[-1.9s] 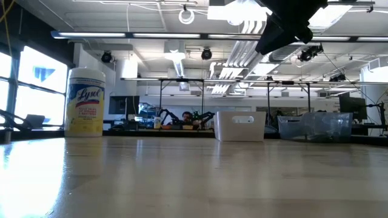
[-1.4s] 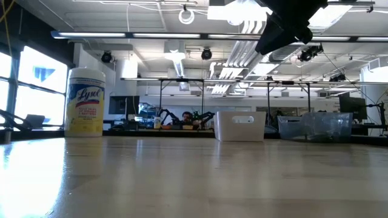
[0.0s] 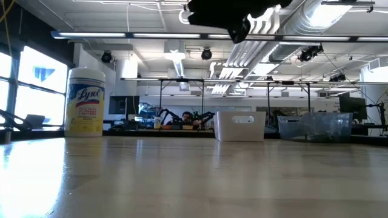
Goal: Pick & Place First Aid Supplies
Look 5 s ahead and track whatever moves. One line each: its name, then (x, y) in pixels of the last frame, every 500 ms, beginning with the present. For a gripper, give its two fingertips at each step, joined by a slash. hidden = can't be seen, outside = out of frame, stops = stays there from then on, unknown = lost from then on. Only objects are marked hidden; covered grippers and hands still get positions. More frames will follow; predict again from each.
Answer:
wrapped adhesive bandage: hidden (22, 39) (119, 10) (144, 12) (149, 13) (157, 11) (182, 21) (246, 53) (302, 84) (312, 107) (319, 127)
robot's left gripper: outside (4, 35)/(2, 35) outside outside outside outside outside outside outside outside outside
robot's right gripper: (191, 8)/(191, 19) outside/(166, 14) outside/(157, 14) (157, 2)/(155, 21) (154, 18)/(154, 28) (156, 27)/(156, 28) (158, 31)/(158, 31) (233, 54)/(233, 54) (313, 96)/(313, 96) (320, 107)/(321, 106) (313, 101)/(318, 99)

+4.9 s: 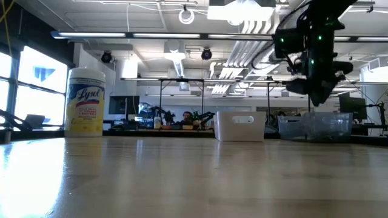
robot's left gripper: outside outside outside (179, 11)/outside (152, 8)/outside (110, 9)/outside (109, 11)/outside (85, 3)/outside (92, 20)/(78, 8) (100, 42)/(91, 33) (105, 61)/(102, 55)
robot's right gripper: (319, 106)/(324, 103) (275, 76)/(276, 77) (278, 42)/(278, 42) (305, 46)/(305, 46) (307, 24)/(307, 24) (306, 19)/(306, 19) (301, 26)/(301, 26) (304, 25)/(304, 25) (303, 28)/(303, 28) (313, 19)/(313, 19) (318, 15)/(318, 15)

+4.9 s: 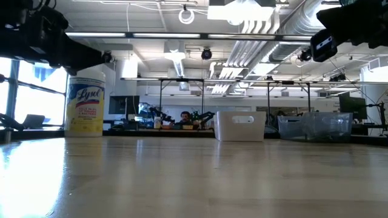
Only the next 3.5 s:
robot's left gripper: (105, 61)/(102, 55) (104, 64)/(100, 59) (104, 64)/(100, 60) (104, 64)/(100, 60) (104, 65)/(100, 60) (104, 66)/(100, 61) stops
robot's right gripper: (317, 16)/(317, 16) (311, 28)/(311, 28) (304, 40)/(304, 40) (294, 59)/(294, 59) stops

